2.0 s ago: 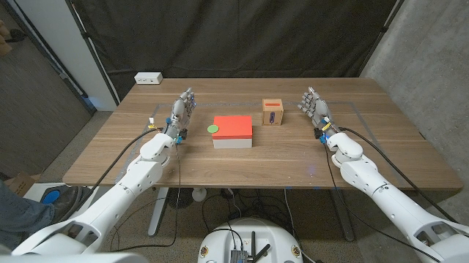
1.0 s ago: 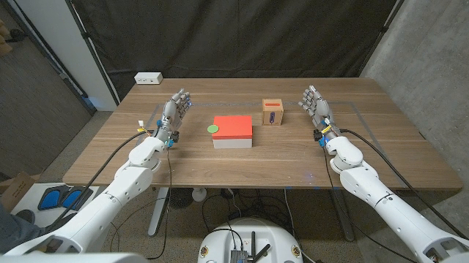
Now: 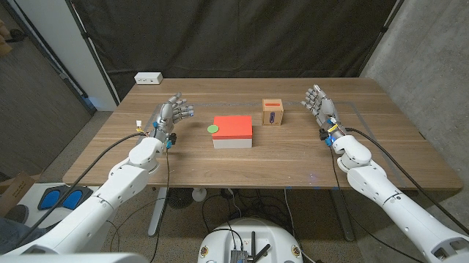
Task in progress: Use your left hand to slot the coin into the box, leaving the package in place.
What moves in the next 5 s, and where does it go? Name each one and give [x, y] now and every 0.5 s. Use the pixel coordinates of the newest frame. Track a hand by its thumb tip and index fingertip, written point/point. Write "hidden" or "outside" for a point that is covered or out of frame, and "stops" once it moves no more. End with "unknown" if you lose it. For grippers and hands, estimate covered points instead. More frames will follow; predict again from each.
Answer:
left robot hand: [180, 94]/[186, 101] [180, 96]/[186, 103] [183, 99]/[186, 105] [184, 105]/[185, 109] [185, 111]/[183, 113] [185, 115]/[183, 117] [186, 117]/[186, 121] [187, 119]/[188, 125] [191, 122]/[191, 129] [195, 124]/[196, 131] [201, 126]/[202, 132]
right robot hand: [317, 91]/[315, 85] [318, 91]/[317, 85] [320, 93]/[319, 86] [321, 95]/[319, 89] [320, 98]/[319, 92] [321, 100]/[320, 93] [323, 100]/[321, 94] [325, 101]/[323, 94] [327, 101]/[325, 95] [329, 103]/[327, 96] [332, 104]/[330, 98]

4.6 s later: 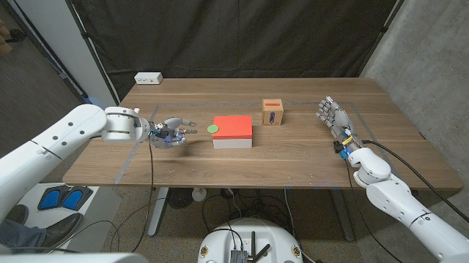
green round coin: [213, 129] [213, 129] [213, 129] [213, 129] [213, 129] [213, 129] [213, 129] [213, 127] [212, 122] [210, 113] [210, 103]
left robot hand: [196, 125]/[197, 131] [203, 126]/[203, 132] [208, 127]/[208, 132] [209, 128]/[209, 131] [210, 129]/[210, 131] [210, 129]/[210, 131] [210, 129]/[210, 131] [210, 128]/[210, 130] [209, 124]/[209, 126] [208, 116]/[208, 117] [208, 106]/[207, 106]
right robot hand: [330, 103]/[328, 96] [333, 105]/[331, 98] [336, 106]/[334, 100] [338, 108]/[336, 101] [339, 109]/[337, 103] [340, 111]/[338, 105] [341, 113]/[338, 107] [340, 111]/[337, 105] [340, 108]/[338, 102] stops

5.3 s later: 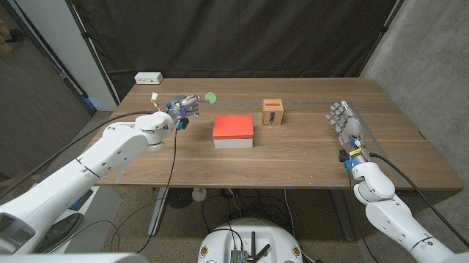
green round coin: [210, 98] [212, 89] [218, 84] [226, 80] [234, 75] [242, 75] [248, 77] [255, 81] [259, 86] [263, 90] [267, 94]
left robot hand: [208, 101]/[207, 99] [209, 92]/[208, 90] [214, 85]/[213, 83] [221, 78]/[221, 77] [230, 73]/[230, 73] [240, 71]/[238, 72] [249, 72]/[246, 73] [257, 76]/[253, 77] [262, 81]/[258, 81] [266, 85]/[262, 86] [270, 89]/[265, 90]
right robot hand: [344, 107]/[342, 101] [346, 109]/[344, 103] [347, 110]/[346, 104] [348, 112]/[347, 105] [349, 113]/[347, 106] [350, 114]/[348, 108] [351, 115]/[350, 109] [352, 116]/[351, 109] stops

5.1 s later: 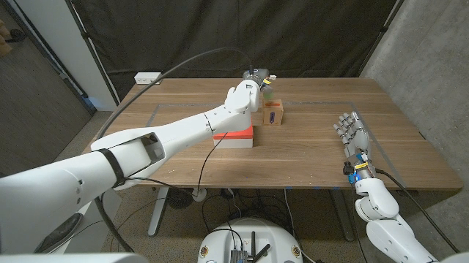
left robot hand: [270, 90]/[266, 91] [273, 92]/[268, 92] [274, 94]/[270, 94] [275, 95]/[270, 95] [275, 95]/[271, 95] [276, 96]/[271, 96] [276, 97]/[271, 96] [276, 98]/[271, 97] [276, 100]/[271, 97] [276, 99]/[272, 95] [276, 96]/[272, 93]

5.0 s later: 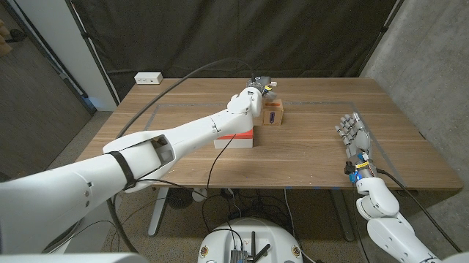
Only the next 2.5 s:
left robot hand: [276, 96]/[272, 93] [270, 88]/[265, 85] [256, 84]/[254, 81] [238, 85]/[242, 86] [224, 87]/[230, 85] [210, 88]/[213, 84]
right robot hand: [356, 119]/[355, 113] [354, 115]/[353, 109] [349, 110]/[347, 104] [339, 108]/[337, 102] [330, 106]/[328, 99] [327, 106]/[325, 100]

